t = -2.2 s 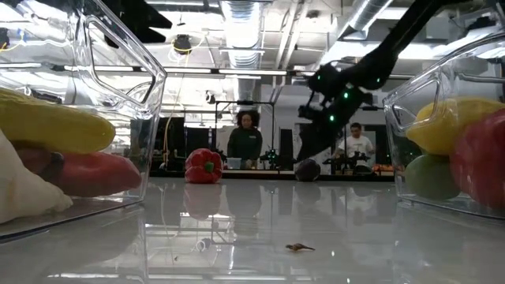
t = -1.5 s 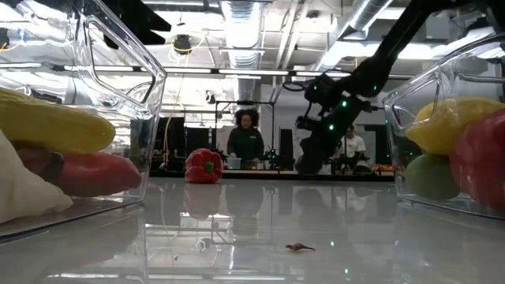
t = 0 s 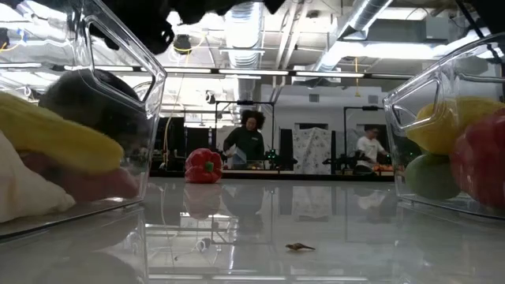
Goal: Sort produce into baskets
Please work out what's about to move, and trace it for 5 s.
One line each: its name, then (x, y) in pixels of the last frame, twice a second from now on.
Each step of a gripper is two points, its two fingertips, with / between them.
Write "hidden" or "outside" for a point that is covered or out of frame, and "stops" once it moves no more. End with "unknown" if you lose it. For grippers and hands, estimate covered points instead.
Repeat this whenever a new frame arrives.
dark purple round vegetable: (93, 113) (98, 115) (103, 117) stops
robot's right gripper: outside/(78, 25) (161, 84)/(173, 91) (196, 133)/(214, 135) (196, 149)/(214, 147) (195, 159)/(211, 155) (198, 158)/(207, 155) (201, 156)/(205, 153) (223, 142)/(224, 140) (220, 156)/(223, 154) (208, 179)/(216, 169) (203, 170)/(208, 163)

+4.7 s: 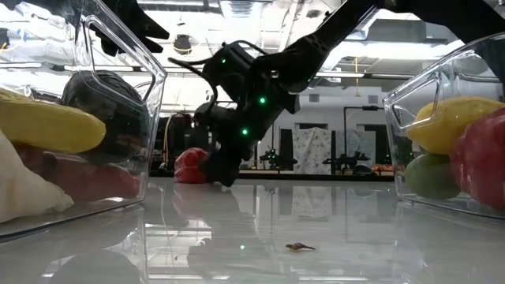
red bell pepper: (193, 166) (196, 166) (197, 166) (197, 166) (197, 166) (198, 166) (198, 161) (200, 150) (201, 139) (237, 106) (327, 40)
robot's right gripper: (208, 177)/(214, 169) (203, 170)/(208, 163) (200, 168)/(205, 160) (192, 163)/(196, 154) (192, 164)/(196, 156) (195, 166)/(198, 158) (197, 165)/(200, 159) (202, 162)/(202, 161) (195, 150)/(196, 150) (221, 91)/(221, 91) outside

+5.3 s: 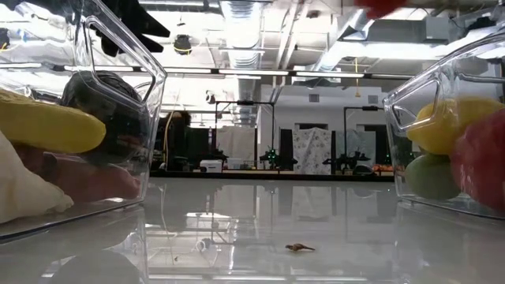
robot's left gripper: (162, 49)/(169, 36) (166, 33)/(173, 20) (167, 27)/(174, 14) (167, 13)/outside (152, 35)/(152, 18) (133, 55)/(134, 41) (130, 75)/(131, 62) (137, 78)/(128, 65) (137, 83)/(135, 70) stops
robot's right gripper: outside outside (479, 18)/(463, 38) (458, 33)/(442, 57) (459, 4)/(431, 29) (428, 30)/(412, 46) (415, 48)/(400, 61) (396, 74)/(389, 84) (391, 79)/(387, 87) stops

